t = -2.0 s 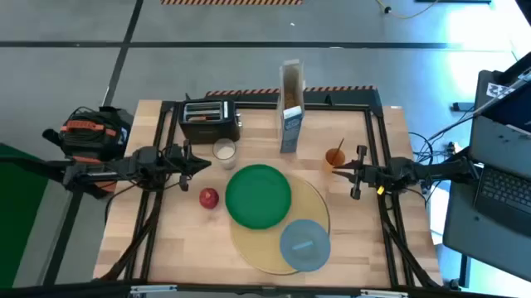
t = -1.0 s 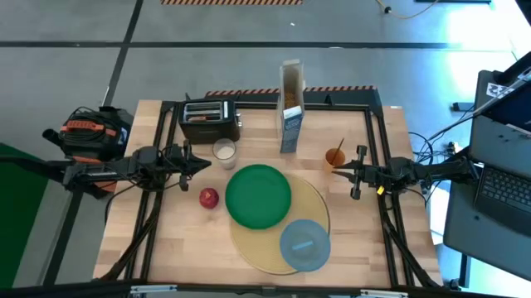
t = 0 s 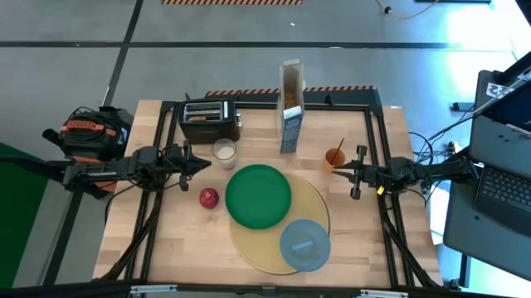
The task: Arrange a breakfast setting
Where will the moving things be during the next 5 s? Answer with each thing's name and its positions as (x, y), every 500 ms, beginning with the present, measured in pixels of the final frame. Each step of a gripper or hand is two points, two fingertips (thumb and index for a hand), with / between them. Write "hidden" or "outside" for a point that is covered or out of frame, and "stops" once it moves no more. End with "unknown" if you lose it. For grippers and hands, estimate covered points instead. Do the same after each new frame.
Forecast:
robot's left gripper: (212, 163)/(212, 164) (212, 163)/(212, 164) (212, 163)/(212, 164) (212, 163)/(212, 164) (212, 163)/(212, 164) (209, 156)/(209, 157) (186, 160)/(186, 160) (259, 160)/(259, 160) (295, 151)/(295, 151) (287, 137)/(287, 137) (280, 132)/(283, 137)
robot's right gripper: (333, 171)/(333, 169) (333, 171)/(333, 169) (333, 171)/(333, 169) (333, 171)/(333, 169) (333, 171)/(333, 169) (345, 172)/(345, 170) (358, 165)/(358, 163) (341, 176)/(341, 174) (331, 165)/(331, 163) (317, 136)/(318, 135) (308, 128)/(308, 126)

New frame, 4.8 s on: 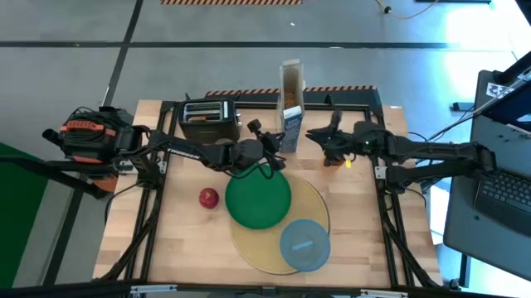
robot's left gripper: (284, 133)/(285, 134) (279, 129)/(286, 140) (280, 124)/(287, 135) (279, 119)/(286, 130) (274, 116)/(282, 127) (275, 119)/(280, 126) (272, 124)/(273, 126) (272, 129)/(272, 129) (269, 131)/(269, 131) (268, 128)/(268, 128) (266, 121)/(266, 124)
robot's right gripper: (306, 133)/(306, 131) (308, 122)/(308, 121) (301, 119)/(302, 117) (296, 127)/(296, 126) (291, 127)/(291, 125) (292, 126)/(292, 124) (299, 124)/(299, 123) (319, 120)/(320, 118) (331, 109)/(331, 108) (322, 105)/(323, 103) (318, 111)/(318, 109)

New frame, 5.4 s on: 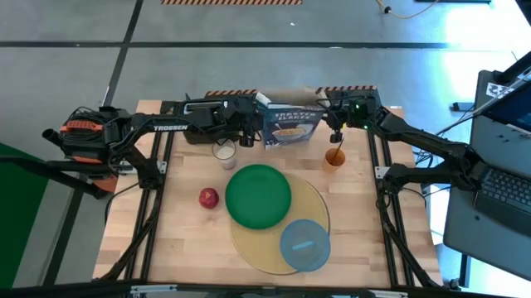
blue cereal box: (292, 117) (291, 119) (296, 119) (300, 119) (303, 118) stops
human hand: outside outside outside outside (235, 296)/(231, 290) outside outside outside (217, 296)/(214, 291) (223, 292)/(219, 284) (235, 288)/(232, 278)
robot's left gripper: (261, 115)/(261, 124) (262, 122)/(262, 132) (271, 122)/(272, 133) (278, 113)/(279, 125) (269, 114)/(271, 125) (259, 111)/(262, 123) (257, 110)/(262, 121) (266, 116)/(269, 133) (260, 106)/(269, 124) (263, 113)/(268, 129) (270, 119)/(274, 133)
robot's right gripper: (317, 115)/(317, 114) (316, 117)/(316, 115) (318, 118)/(318, 116) (328, 120)/(328, 119) (330, 120)/(330, 119) (330, 120)/(331, 118) (334, 116)/(334, 115) (337, 116)/(337, 114) (341, 119)/(341, 117) stops

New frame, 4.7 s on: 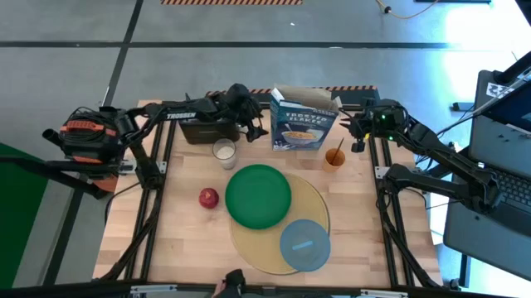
blue cereal box: (303, 118) (307, 117) (304, 115) (301, 114) (300, 113) (301, 114) (302, 114) (308, 112) (314, 111) (306, 105) (296, 129)
human hand: (226, 290)/(222, 281) (238, 287)/(235, 277) (243, 287)/(239, 278) (248, 288)/(244, 279) (251, 291)/(248, 282) (251, 292)/(248, 284) (251, 290)/(248, 282) (251, 291)/(248, 282) (249, 293)/(247, 285) outside outside
robot's left gripper: (264, 118)/(269, 133) (272, 120)/(275, 135) (275, 119)/(277, 135) (277, 121)/(279, 138) (280, 125)/(283, 141) (283, 130)/(283, 143) (283, 128)/(283, 140) (284, 125)/(285, 137) (284, 117)/(285, 128) (278, 108)/(278, 119) (252, 131)/(250, 144)
robot's right gripper: (340, 122)/(340, 120) (341, 119)/(341, 117) (332, 120)/(332, 118) (324, 122)/(324, 121) (320, 126)/(320, 125) (321, 125)/(321, 123) (326, 119)/(326, 118) (339, 111)/(339, 109) (359, 111)/(360, 110) (368, 125)/(369, 123) (349, 137)/(350, 135)

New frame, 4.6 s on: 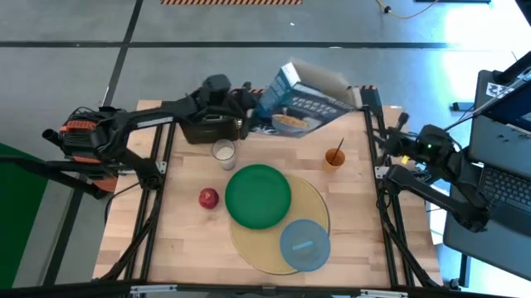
blue cereal box: (302, 101) (294, 139) (287, 176) (280, 207) (275, 209) (270, 211) (265, 210) (266, 209) (268, 210) (272, 210) (272, 208)
robot's left gripper: (271, 108)/(270, 120) (247, 141)/(244, 155) (237, 162)/(235, 177) (246, 186)/(243, 197) (247, 189)/(243, 196) (246, 190)/(241, 196) (246, 191)/(240, 194) (248, 191)/(242, 193) (249, 191)/(242, 192) (258, 191)/(251, 191) (257, 193)/(250, 193)
robot's right gripper: (363, 132)/(364, 130) (347, 137)/(347, 135) (343, 138)/(344, 137) (341, 142)/(341, 140) stops

